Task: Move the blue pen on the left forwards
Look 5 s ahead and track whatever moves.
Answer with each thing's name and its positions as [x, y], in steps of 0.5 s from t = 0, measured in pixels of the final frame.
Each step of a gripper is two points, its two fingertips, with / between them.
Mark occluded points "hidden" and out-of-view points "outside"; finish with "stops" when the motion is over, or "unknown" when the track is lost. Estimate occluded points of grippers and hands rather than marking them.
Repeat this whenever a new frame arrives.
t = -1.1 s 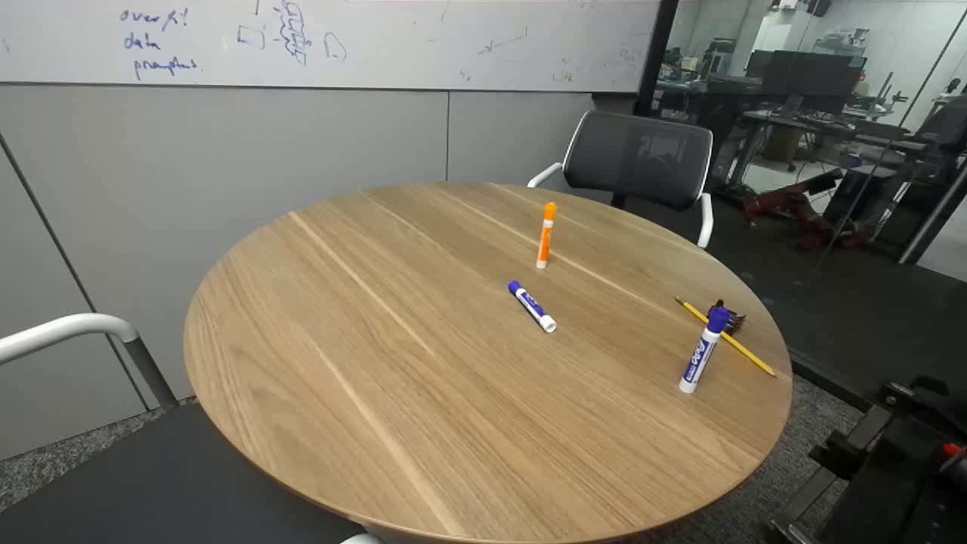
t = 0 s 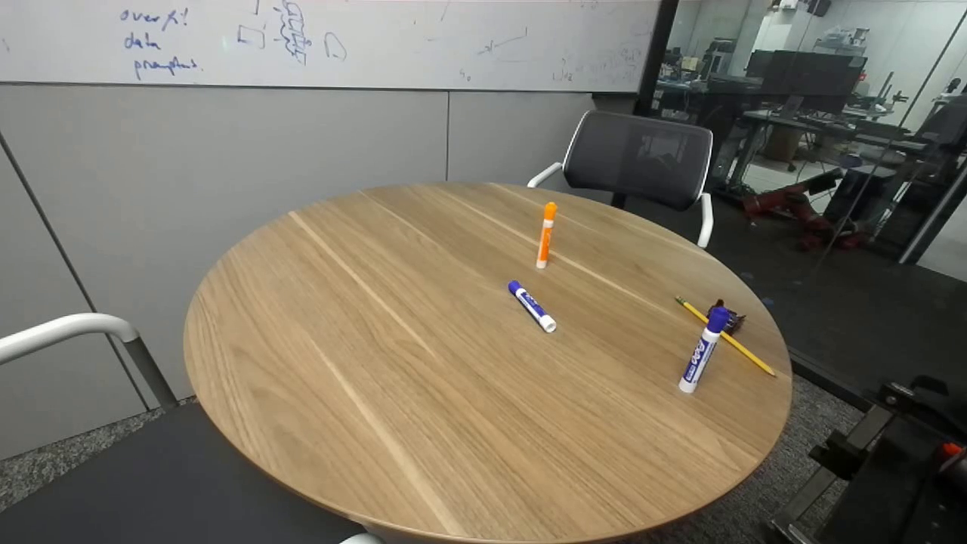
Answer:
blue and white marker: [532, 307] [532, 307] [532, 307] [532, 307] [532, 307] [532, 307] [532, 307] [533, 304] [543, 307] [592, 367] [630, 420]
gripper: outside [833, 130]/[782, 110] [684, 212]/[629, 209] [601, 242]/[546, 243] [575, 280]/[521, 283] [560, 306]/[513, 310] [541, 309]/[522, 311] [536, 301]/[524, 303] [544, 305]/[530, 309] [603, 370]/[590, 378] [636, 422]/[625, 431]

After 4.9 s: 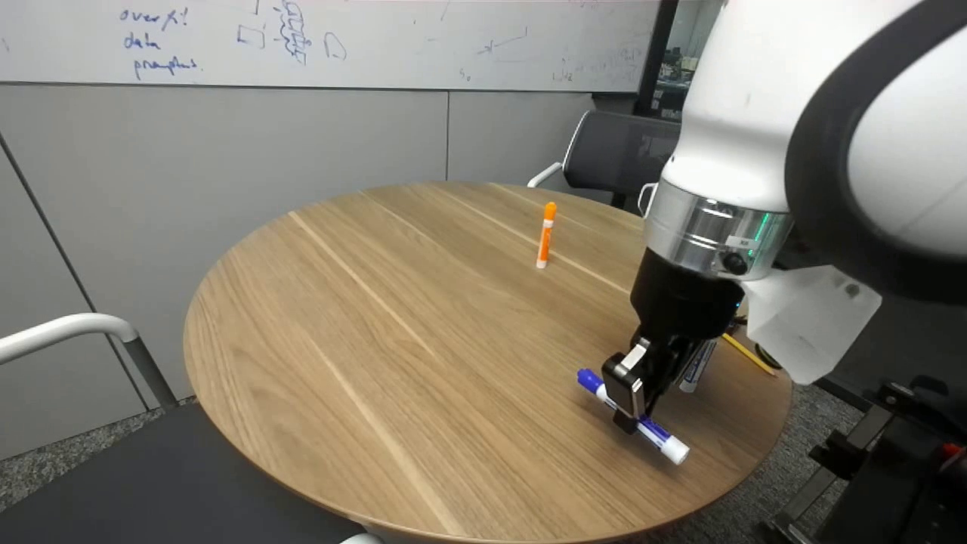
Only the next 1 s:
blue and white marker: [632, 416] [624, 433] [624, 434]
gripper: [634, 416]/[624, 425] [630, 435]/[620, 444] [654, 423]/[627, 450]

